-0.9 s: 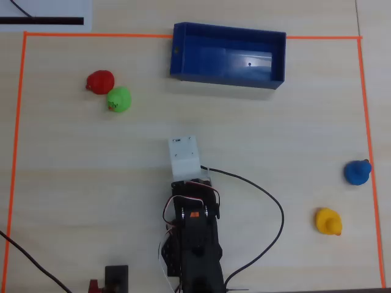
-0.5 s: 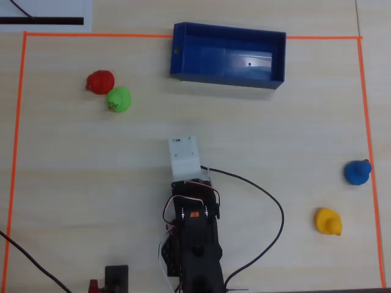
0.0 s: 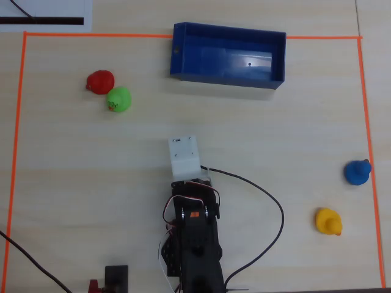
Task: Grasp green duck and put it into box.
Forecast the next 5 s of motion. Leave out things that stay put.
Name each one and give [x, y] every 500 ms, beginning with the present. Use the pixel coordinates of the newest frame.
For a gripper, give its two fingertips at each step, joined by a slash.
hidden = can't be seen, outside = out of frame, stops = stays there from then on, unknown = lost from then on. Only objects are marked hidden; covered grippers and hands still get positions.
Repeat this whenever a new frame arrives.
gripper: [191, 182]/[186, 182] [191, 182]/[186, 182] [191, 182]/[186, 182] [191, 182]/[190, 182] [183, 158]/[182, 158] [175, 135]/[159, 143] [152, 113]/[132, 126] [135, 96]/[114, 109] [121, 96]/[101, 107] [123, 90]/[103, 101] [127, 92]/[112, 99]

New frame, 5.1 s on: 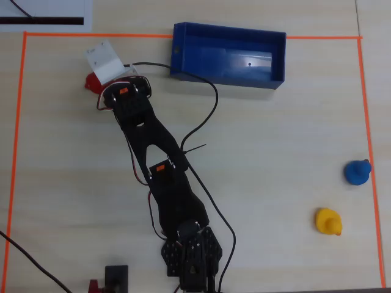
green rubber duck: hidden [138, 74] [171, 65] [205, 56] [221, 53] hidden hidden hidden [222, 51] stops
gripper: [127, 92]/[114, 99] [141, 75]/[136, 77] [191, 47]/[186, 47] [219, 42]/[214, 42] [227, 50]/[213, 50] [229, 51]/[192, 50] [244, 19]/[201, 16] [214, 112]/[214, 112] [201, 159]/[201, 159] [191, 175]/[191, 175] [190, 179]/[190, 179]

